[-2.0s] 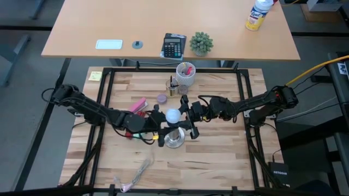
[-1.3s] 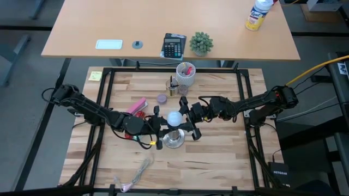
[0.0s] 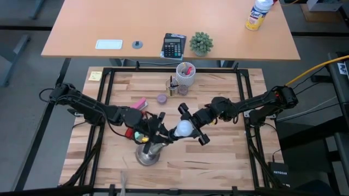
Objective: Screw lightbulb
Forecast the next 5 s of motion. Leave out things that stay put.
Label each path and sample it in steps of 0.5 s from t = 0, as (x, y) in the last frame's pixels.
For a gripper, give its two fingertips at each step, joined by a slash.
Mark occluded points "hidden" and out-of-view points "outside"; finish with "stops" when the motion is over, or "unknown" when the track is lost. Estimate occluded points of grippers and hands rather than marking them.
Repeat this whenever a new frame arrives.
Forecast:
white lightbulb: (184, 129) (187, 128) (185, 129) (182, 128) (178, 124) (179, 119) (180, 119) (182, 124) (181, 123) (179, 122) (175, 120)
silver metal lamp base: (155, 148) (148, 150) (145, 148) (149, 147) (158, 144) (164, 140) (164, 140) (157, 143) (159, 142) (164, 140) (172, 135)
bundled power cord with pink-wrapped plug: (123, 183) (119, 180) (118, 178) (119, 177) (121, 177) (124, 178) (124, 179) (122, 179) (123, 179) (124, 177) (134, 175)
robot's left gripper: (172, 143)/(171, 146) (171, 143)/(169, 145) (167, 144)/(165, 146) (169, 139)/(168, 141) (174, 133)/(172, 135) (176, 129)/(175, 131) (175, 131)/(174, 133) (172, 137)/(170, 139) (166, 144)/(164, 146) (175, 132)/(174, 134) (179, 125)/(178, 129)
robot's right gripper: (178, 137)/(173, 129) (180, 137)/(176, 129) (178, 138)/(174, 130) (175, 134)/(171, 126) (174, 131)/(170, 123) (172, 128)/(167, 115) (171, 128)/(167, 119) (173, 133)/(169, 125) (175, 136)/(171, 128) (172, 131)/(168, 122) (169, 128)/(166, 120)

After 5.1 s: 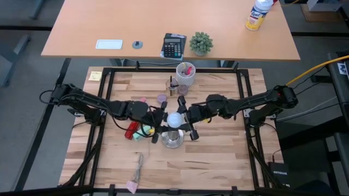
robot's left gripper: (179, 126)/(178, 129) (177, 124)/(176, 133) (170, 118)/(168, 127) (170, 122)/(167, 132) (169, 121)/(167, 131) (168, 118)/(165, 128) (174, 121)/(172, 131) (175, 121)/(173, 128) (175, 123)/(173, 129) (174, 122)/(172, 127) (161, 124)/(159, 129)

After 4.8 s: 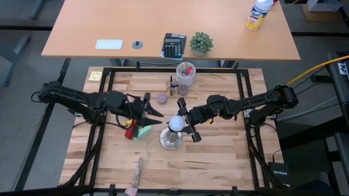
white lightbulb: (177, 124) (174, 120) (174, 118) (173, 116) (173, 114) (173, 113) (174, 116) (174, 120) (174, 120) (174, 120) (173, 117)
silver metal lamp base: (172, 136) (172, 134) (172, 133) (172, 131) (172, 130) (171, 128) (174, 129) (180, 130) stops
bundled power cord with pink-wrapped plug: (136, 177) (137, 176) (138, 175) (139, 174) (140, 174) (142, 172) (150, 155) (163, 126) stops
robot's left gripper: (164, 118)/(162, 123) (169, 137)/(166, 142) (173, 127)/(173, 130) (172, 124)/(172, 125) (169, 121)/(169, 121) (169, 118)/(169, 118) (167, 115)/(167, 115) (163, 105)/(163, 105) (163, 118)/(163, 118) (172, 133)/(172, 134) (172, 125)/(172, 125)

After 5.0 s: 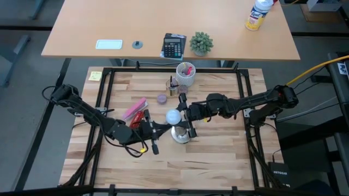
white lightbulb: (173, 117) (173, 115) (172, 121) (173, 116) (177, 112) (190, 97) (198, 96) (193, 100) hidden hidden hidden
silver metal lamp base: (179, 130) (178, 126) (178, 127) (179, 125) (180, 125) (183, 122) stops
robot's left gripper: (172, 125)/(172, 125) (171, 118)/(171, 119) (170, 111)/(171, 111) (165, 111)/(165, 111) (165, 114)/(165, 114) stops
robot's right gripper: (168, 125)/(166, 117) (168, 125)/(166, 117) (168, 126)/(166, 118) (168, 122)/(166, 113) (169, 119)/(167, 111) (183, 101)/(183, 93) (195, 101)/(197, 94) (191, 106)/(192, 100) (190, 103)/(192, 97) (192, 104)/(194, 100) (194, 109)/(195, 104)

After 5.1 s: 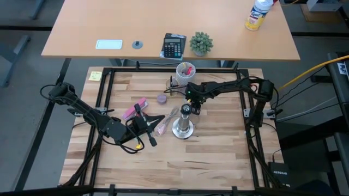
robot's left gripper: (165, 116)/(165, 117) (165, 116)/(165, 116) (165, 116)/(165, 116) (154, 109)/(154, 109) (130, 86)/(130, 86) (133, 82)/(133, 82) (154, 102)/(154, 102) (156, 111)/(156, 111) (151, 114)/(151, 115) (150, 115)/(150, 115) (147, 116)/(147, 116)
robot's right gripper: (194, 109)/(195, 104) (194, 108)/(196, 101) (194, 105)/(196, 97) (193, 96)/(196, 87) (208, 83)/(211, 73) (232, 82)/(235, 72) (221, 98)/(220, 89) (213, 108)/(212, 101) (211, 113)/(211, 106) (211, 112)/(211, 105) (214, 111)/(214, 103)

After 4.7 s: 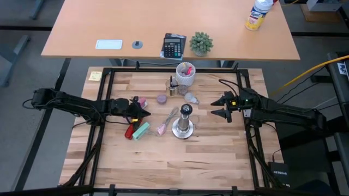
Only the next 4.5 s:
robot's left gripper: (150, 115)/(150, 115) (143, 116)/(143, 116) (137, 114)/(137, 114) stops
robot's right gripper: (211, 112)/(211, 105) (217, 110)/(216, 102) stops

